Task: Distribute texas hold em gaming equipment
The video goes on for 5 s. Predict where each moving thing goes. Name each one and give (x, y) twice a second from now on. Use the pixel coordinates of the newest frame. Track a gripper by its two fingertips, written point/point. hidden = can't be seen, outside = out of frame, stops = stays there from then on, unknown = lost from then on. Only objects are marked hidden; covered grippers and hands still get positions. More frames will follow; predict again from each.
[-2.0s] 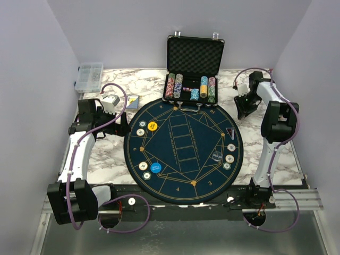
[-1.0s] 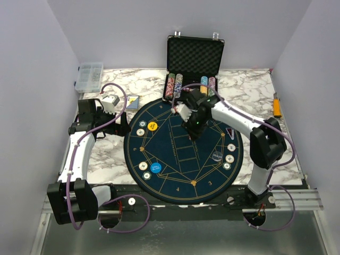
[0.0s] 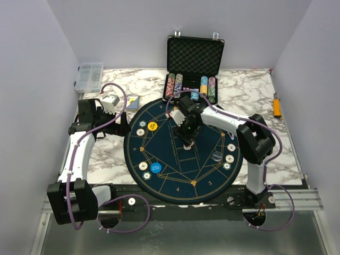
white poker chip: (188, 146) (188, 146) hidden hidden hidden hidden hidden hidden hidden hidden (155, 181)
left gripper: (130, 133)/(129, 125) (130, 133)/(129, 125) (130, 133)/(129, 125) (130, 133)/(129, 125) (130, 133)/(129, 125) (130, 133)/(129, 125) (128, 132)/(127, 125) (122, 127)/(121, 123) stops
right gripper: (184, 144)/(191, 146) (184, 143)/(191, 146) (188, 141)/(194, 144) (190, 140)/(195, 142) (190, 140)/(196, 142) (190, 138)/(195, 141) (182, 138)/(187, 140) (159, 166)/(165, 167) (152, 180)/(160, 180) (151, 180)/(159, 181) (156, 171)/(164, 172)

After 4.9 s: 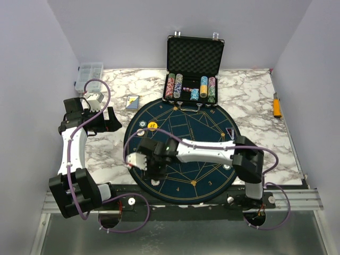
white poker chip: hidden (188, 146) hidden hidden hidden hidden hidden hidden hidden (149, 117) (149, 117)
left gripper: (121, 127)/(121, 124) (121, 127)/(121, 124) (121, 127)/(121, 124) (121, 127)/(121, 124) (121, 127)/(121, 124) (122, 127)/(121, 124) (122, 127)/(121, 124) (122, 127)/(121, 124) (122, 126)/(121, 122) (123, 111)/(122, 106) (129, 102)/(130, 97)
right gripper: (151, 178)/(159, 180) (178, 138)/(185, 140) (184, 146)/(191, 150) (183, 147)/(191, 150) (176, 141)/(183, 144) (159, 126)/(165, 129) (148, 115)/(153, 119) (146, 116)/(152, 121) (146, 115)/(153, 119) (154, 107)/(160, 110) (174, 112)/(180, 114)

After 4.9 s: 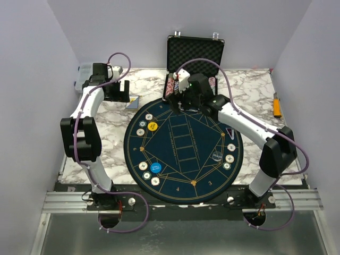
blue and yellow playing card box: (132, 103) (132, 103) (132, 103) (127, 112) (124, 120) (123, 120) (122, 117) hidden hidden hidden hidden
left gripper: (129, 102)/(129, 96) (129, 103)/(136, 103) (127, 104)/(138, 109) (120, 113)/(132, 117) (115, 120)/(129, 124) (115, 119)/(130, 124) (115, 117)/(129, 121) (122, 113)/(134, 114) (142, 128)/(153, 121) (155, 139)/(167, 128) (158, 140)/(172, 131)
right gripper: (173, 111)/(178, 113) (179, 114)/(184, 117) (182, 115)/(188, 118) (183, 116)/(189, 119) (184, 117)/(189, 119) (184, 118)/(189, 121) (183, 121)/(189, 124) (176, 120)/(185, 124) (174, 119)/(182, 123) (172, 116)/(178, 121) (171, 116)/(177, 122)

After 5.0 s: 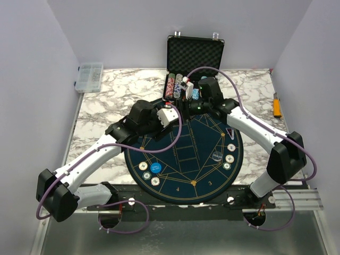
left gripper: (158, 140)/(172, 131) (158, 141)/(173, 131) (134, 140)/(142, 133) (142, 151)/(147, 143) (155, 145)/(158, 134) (161, 143)/(166, 130) (165, 142)/(173, 131) (169, 142)/(179, 132) (172, 142)/(184, 133) (170, 144)/(185, 134) (169, 146)/(185, 135)
right gripper: (171, 116)/(177, 122) (171, 117)/(177, 123) (174, 117)/(173, 122) (178, 118)/(177, 123) (176, 118)/(175, 123) (178, 121)/(176, 125) (179, 122)/(178, 127) (180, 124)/(179, 129) (181, 125)/(180, 131) (179, 128)/(179, 133) (178, 130)/(178, 135)

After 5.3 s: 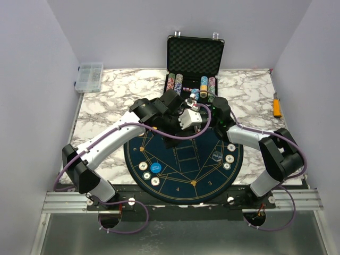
blue and yellow playing card box: hidden (176, 130) (176, 128) (178, 130) (179, 130) (180, 130) (180, 130) (181, 130) (181, 131) (182, 133) (183, 136)
left gripper: (169, 148)/(185, 136) (159, 132)/(161, 128) (168, 135)/(168, 131) (171, 134)/(172, 130) (172, 134)/(172, 131) (173, 133)/(173, 130) (173, 133)/(173, 130) (173, 132)/(173, 129) (168, 140)/(171, 132) (161, 150)/(168, 137) (169, 151)/(177, 139)

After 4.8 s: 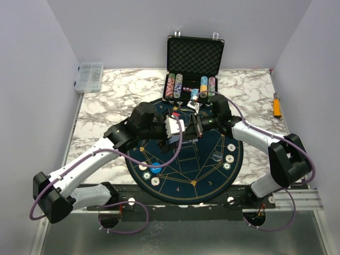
blue and yellow playing card box: (183, 135) (183, 139) (184, 138) (181, 139) (176, 137) stops
left gripper: (166, 151)/(174, 139) (173, 150)/(183, 140) (172, 150)/(183, 140) (166, 152)/(179, 141) (162, 152)/(175, 139) (160, 154)/(173, 139) (159, 154)/(172, 139) (160, 154)/(173, 139) (160, 153)/(173, 139) (163, 152)/(173, 138) (165, 152)/(175, 139)
right gripper: (181, 136)/(180, 140) (182, 134)/(181, 139) (182, 134)/(181, 139) (182, 133)/(183, 138) (182, 132)/(182, 137) (180, 133)/(181, 138) (179, 133)/(180, 137) (176, 131)/(177, 137) stops

